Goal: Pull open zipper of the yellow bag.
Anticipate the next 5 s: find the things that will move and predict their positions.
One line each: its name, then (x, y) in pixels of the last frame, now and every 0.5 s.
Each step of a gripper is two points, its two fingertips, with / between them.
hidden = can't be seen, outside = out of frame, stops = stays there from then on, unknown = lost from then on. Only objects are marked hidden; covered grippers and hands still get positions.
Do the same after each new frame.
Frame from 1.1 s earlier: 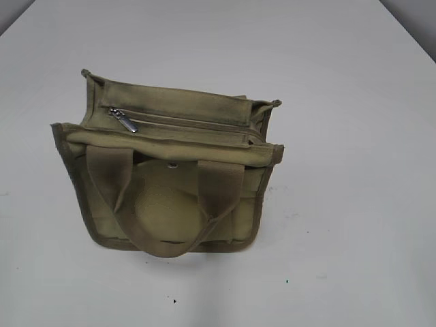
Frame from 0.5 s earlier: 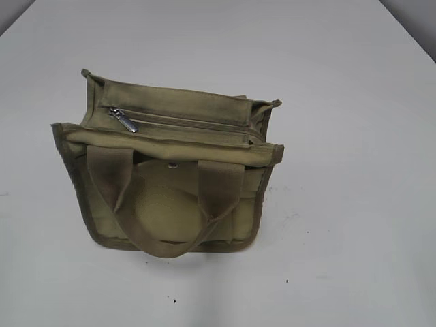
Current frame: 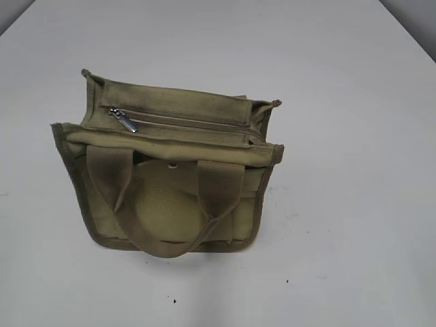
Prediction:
yellow canvas bag: (168, 166) (168, 166) (168, 166) (168, 166) (169, 166) (172, 167) (176, 169) (175, 167) (177, 167) stops
left gripper: outside outside outside (70, 71)/(48, 92) (119, 77)/(99, 93) (128, 81)/(110, 88) (132, 80)/(115, 86) (133, 80)/(116, 86) (135, 79)/(117, 85) (137, 77)/(119, 84) (138, 74)/(120, 83)
right gripper: outside outside outside (359, 107)/(371, 124) (233, 85)/(260, 104) (163, 99)/(182, 117) (133, 122)/(146, 136) (130, 138)/(142, 152) (191, 134)/(202, 149) (262, 127)/(271, 143) (305, 125)/(314, 140)

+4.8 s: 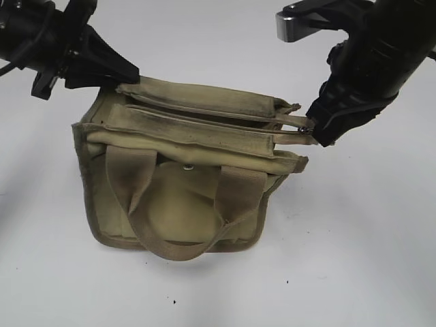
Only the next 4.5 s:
yellow canvas bag: (183, 168) (177, 167) (174, 166) stops
left gripper: (138, 76)/(120, 82) (126, 65)/(105, 77) (74, 35)/(44, 54) outside outside outside outside outside outside outside
right gripper: (309, 122)/(318, 139) (310, 123)/(320, 136) (361, 93)/(373, 113) outside outside outside outside outside outside outside

